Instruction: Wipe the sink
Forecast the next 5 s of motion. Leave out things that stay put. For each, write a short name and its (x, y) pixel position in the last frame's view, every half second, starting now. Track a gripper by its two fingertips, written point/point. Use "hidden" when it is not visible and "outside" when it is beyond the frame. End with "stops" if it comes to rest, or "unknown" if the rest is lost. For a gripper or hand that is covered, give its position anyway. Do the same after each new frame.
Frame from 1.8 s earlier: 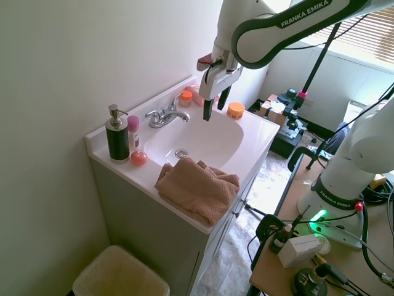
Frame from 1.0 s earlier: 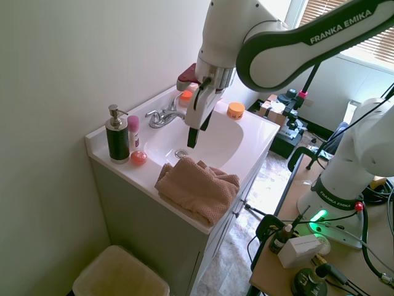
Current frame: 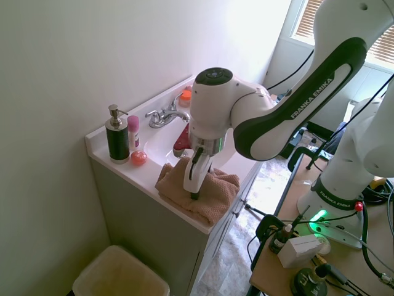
brown towel: (198, 189) (198, 189) (199, 188) (199, 185) (192, 178) (194, 171) (203, 166) (213, 159) (223, 146) (225, 137) (218, 139)
gripper: (206, 178)/(197, 199) (204, 181)/(194, 202) (202, 184)/(195, 199) (200, 186)/(197, 194) (190, 176)/(186, 179) (187, 169)/(182, 172) (201, 170)/(197, 173) (211, 164)/(208, 167) (222, 149)/(220, 153) (224, 141)/(222, 145) (214, 141)/(212, 146)

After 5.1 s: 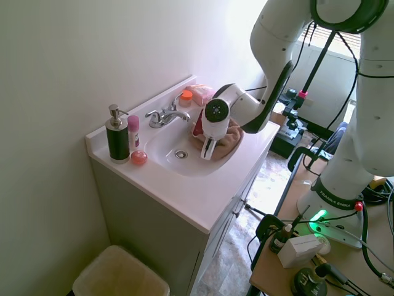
brown towel: (217, 139) (210, 139) (201, 143) (194, 147) (192, 150) (188, 156) (187, 158) (186, 161) (183, 163) (182, 166) (186, 174)
gripper: (213, 141)/(211, 146) (205, 140)/(203, 144) (194, 145)/(192, 149) (186, 150)/(183, 153) (184, 152)/(180, 156) (179, 156)/(175, 159) (180, 159)/(175, 162) (181, 163)/(176, 165) (173, 165)/(168, 167) (171, 165)/(166, 166) (175, 178)/(170, 180)

